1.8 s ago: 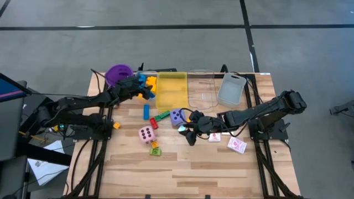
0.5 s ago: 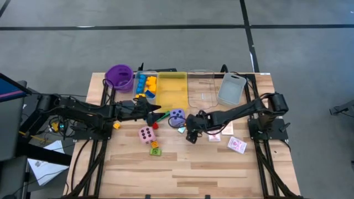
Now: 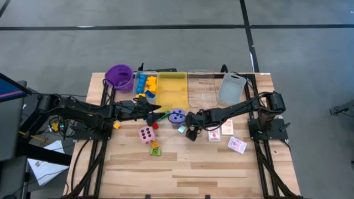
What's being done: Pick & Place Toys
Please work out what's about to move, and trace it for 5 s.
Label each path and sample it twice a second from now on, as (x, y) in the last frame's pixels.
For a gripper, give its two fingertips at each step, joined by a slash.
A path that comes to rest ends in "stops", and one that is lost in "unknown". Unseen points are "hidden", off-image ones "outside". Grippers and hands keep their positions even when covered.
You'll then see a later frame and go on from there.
robot's right gripper: (188, 132)/(193, 122) (191, 133)/(196, 122) (192, 130)/(195, 118) (183, 124)/(186, 112) (186, 125)/(188, 113) (188, 122)/(188, 110) (185, 125)/(187, 112) (182, 128)/(188, 118) (187, 125)/(191, 122) (190, 117)/(191, 117) (188, 114)/(188, 114)

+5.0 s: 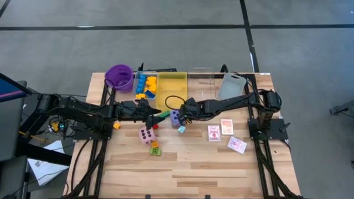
yellow toy block: (189, 119) (188, 120) (188, 124) (189, 139) (189, 146) (190, 149) (191, 149) (191, 148) (191, 146) hidden hidden
mint block: (181, 129) (181, 129) (180, 132) (179, 138) stops
robot's right gripper: (188, 114)/(188, 114) (189, 116)/(189, 116) (187, 122)/(187, 122) (191, 140)/(191, 140) (191, 145)/(191, 145) (190, 148)/(192, 144) (187, 152)/(194, 143) (189, 151)/(196, 143) (187, 146)/(195, 139) (186, 145)/(196, 138) (186, 149)/(196, 142)

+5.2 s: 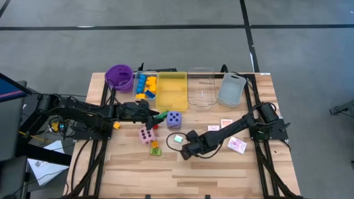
yellow toy block: hidden hidden hidden hidden (189, 135) (183, 124) (177, 120) stops
robot's left gripper: (159, 114)/(164, 120) (159, 114)/(164, 120) (159, 114)/(164, 120) (159, 114)/(164, 120) (163, 108)/(165, 115) (160, 109)/(159, 109) (163, 122)/(162, 118) (171, 123)/(169, 118) (178, 124)/(178, 119) (178, 121)/(178, 118) (178, 119)/(178, 118)
robot's right gripper: (185, 151)/(195, 145) (185, 152)/(195, 146) (187, 151)/(194, 147) (188, 151)/(193, 147) (187, 139)/(192, 136) (181, 127)/(184, 123) (177, 121)/(180, 116) stops

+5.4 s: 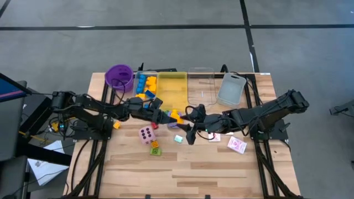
yellow toy block: (176, 117) (173, 111) (155, 91) (142, 82) (147, 92) stops
robot's left gripper: (177, 119)/(177, 119) (173, 118)/(175, 119) (159, 89)/(161, 89) (141, 84)/(144, 85) (140, 85)/(146, 87) (152, 96)/(155, 98) (163, 114)/(158, 119) (159, 132)/(155, 144) (160, 150)/(152, 164) (162, 156)/(155, 169) (162, 149)/(158, 162)
robot's right gripper: (177, 127)/(180, 120) (177, 128)/(181, 121) (180, 132)/(183, 126) (180, 129)/(182, 124) (180, 131)/(182, 125) (180, 131)/(183, 126) (177, 128)/(180, 123) (175, 133)/(177, 127) stops

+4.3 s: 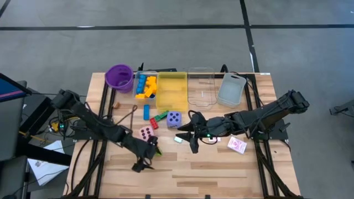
lime green brick: (155, 151) (155, 151) (155, 151) (156, 152) (156, 152) (156, 152) (156, 152) (156, 153) (155, 156) (153, 159) (153, 159)
pink die: (147, 134) (146, 134) (144, 133) (143, 133) (141, 133) (140, 133) (139, 132) (139, 132) (136, 133) hidden (129, 140)
robot's left gripper: (161, 155)/(154, 169) (162, 151)/(158, 165) (159, 147)/(156, 161) (157, 150)/(154, 163) (154, 149)/(151, 162) (153, 148)/(151, 160) (153, 144)/(151, 157) (153, 145)/(152, 158) (154, 151)/(152, 163) (152, 150)/(150, 162) (151, 153)/(150, 164)

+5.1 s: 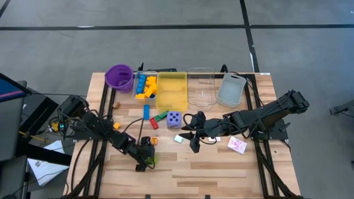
lime green brick: (153, 159) (154, 158) (160, 132) (155, 93) (164, 87) (170, 95) (171, 97) stops
robot's left gripper: (151, 154)/(150, 164) (153, 156)/(152, 160) (161, 129)/(162, 134) (156, 93)/(159, 97) (165, 86)/(168, 89) (168, 82)/(172, 86) (171, 82)/(176, 88) (173, 112)/(172, 123) (158, 132)/(155, 142) (157, 135)/(154, 145) (150, 136)/(148, 145)
robot's right gripper: (180, 135)/(182, 129) (179, 135)/(181, 129) (179, 135)/(181, 129) (178, 130)/(180, 124) (177, 108)/(180, 104) (178, 97)/(182, 94) (177, 105)/(179, 101) (180, 123)/(180, 117) (180, 126)/(180, 120) (177, 119)/(179, 114) (177, 119)/(179, 115)

